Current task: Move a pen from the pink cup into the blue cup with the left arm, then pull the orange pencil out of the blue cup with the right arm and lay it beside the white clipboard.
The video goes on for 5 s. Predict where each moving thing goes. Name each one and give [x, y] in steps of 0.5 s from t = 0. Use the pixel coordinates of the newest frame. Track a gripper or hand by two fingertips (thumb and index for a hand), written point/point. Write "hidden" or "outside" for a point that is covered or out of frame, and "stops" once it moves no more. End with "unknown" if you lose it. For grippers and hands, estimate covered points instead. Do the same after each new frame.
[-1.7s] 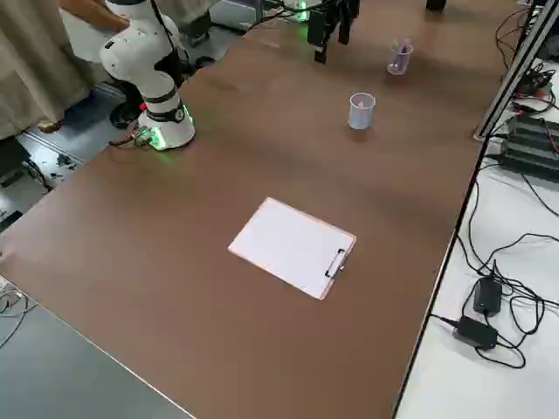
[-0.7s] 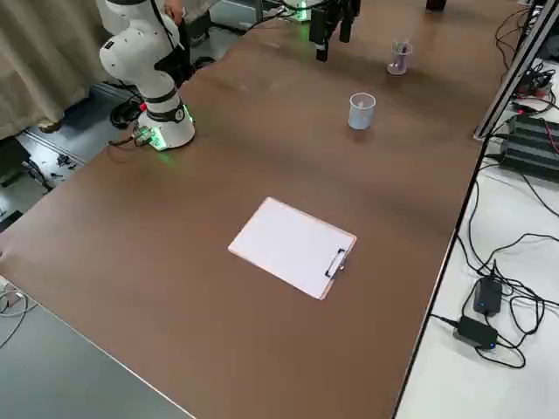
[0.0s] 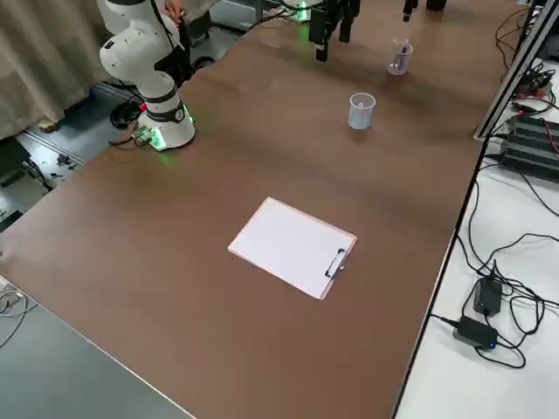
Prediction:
right gripper: [406, 22]/[407, 14] [403, 33]/[404, 25] [400, 44]/[401, 35] [398, 51]/[399, 42] [397, 51]/[397, 43] [397, 51]/[396, 44] [398, 51]/[397, 43] [400, 51]/[398, 43] [402, 51]/[400, 43] stops
human hand: [183, 12]/[179, 23] [182, 9]/[179, 18] [181, 6]/[178, 13] [180, 4]/[177, 10] [177, 4]/[173, 10] stops

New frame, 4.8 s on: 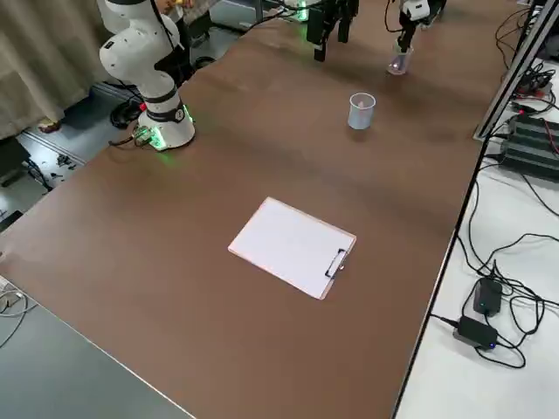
blue pen: [398, 57] [400, 54] [402, 52] [398, 44] [391, 33] [383, 54] [375, 75] [368, 92] [362, 107] stops
left gripper: [320, 61]/[320, 50] [320, 61]/[320, 50] [320, 61]/[320, 50] [320, 61]/[320, 49] [320, 60]/[320, 49] [320, 60]/[320, 49] [320, 60]/[320, 49] [320, 60]/[320, 49] [320, 60]/[320, 49] [339, 76]/[340, 65] [358, 91]/[360, 80]
right gripper: [404, 51]/[401, 44] [407, 49]/[404, 42] [410, 46]/[407, 39] [407, 35]/[405, 29] [400, 18]/[399, 14] [391, 39]/[390, 34] [381, 60]/[380, 55] [378, 66]/[377, 59] [380, 62]/[378, 51] outside outside

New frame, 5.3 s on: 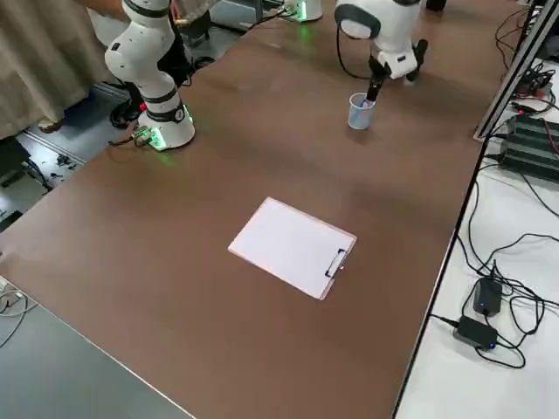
orange pencil: [358, 113] [358, 113] [358, 113] [358, 113] [358, 113] [358, 113] [359, 111] [361, 106] [359, 105] [341, 122] [323, 138]
left gripper: [369, 100]/[372, 90] [364, 113]/[367, 102] [361, 117]/[364, 106] [360, 115]/[364, 105] [361, 112]/[364, 104] [362, 111]/[364, 103] [362, 108]/[364, 102] [364, 100]/[363, 96] [363, 97]/[359, 95] [346, 116]/[344, 113] [329, 134]/[329, 131]

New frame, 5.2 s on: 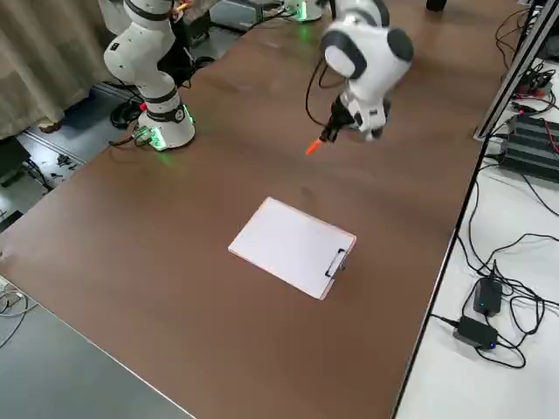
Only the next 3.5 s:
orange pencil: [315, 145] [319, 158] [322, 170] [326, 182] [329, 188] stops
left gripper: [322, 141]/[323, 138] [330, 157]/[330, 153] [337, 173]/[337, 168] [344, 187]/[344, 182] [350, 197]/[351, 189] [355, 186]/[358, 176] [351, 139]/[353, 127] [332, 86]/[332, 75]

